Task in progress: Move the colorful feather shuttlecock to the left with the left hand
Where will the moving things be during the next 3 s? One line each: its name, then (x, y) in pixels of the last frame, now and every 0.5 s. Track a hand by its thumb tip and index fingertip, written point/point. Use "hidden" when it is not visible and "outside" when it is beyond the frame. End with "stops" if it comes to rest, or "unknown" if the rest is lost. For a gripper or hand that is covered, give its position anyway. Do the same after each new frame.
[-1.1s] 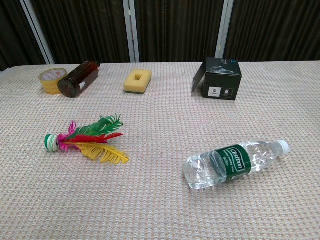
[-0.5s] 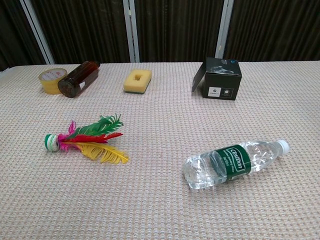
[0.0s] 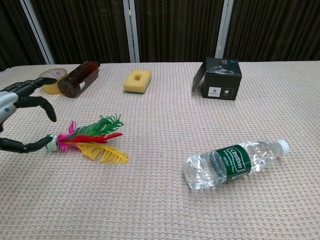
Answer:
colorful feather shuttlecock: (88, 140) (88, 140) (88, 140) (83, 141) (60, 137) (32, 123) (26, 116)
left robot hand: (51, 138)/(54, 121) (98, 145)/(99, 127) (107, 140)/(109, 130) (107, 134)/(103, 131) (73, 113)/(59, 120) (30, 94)/(11, 107) outside

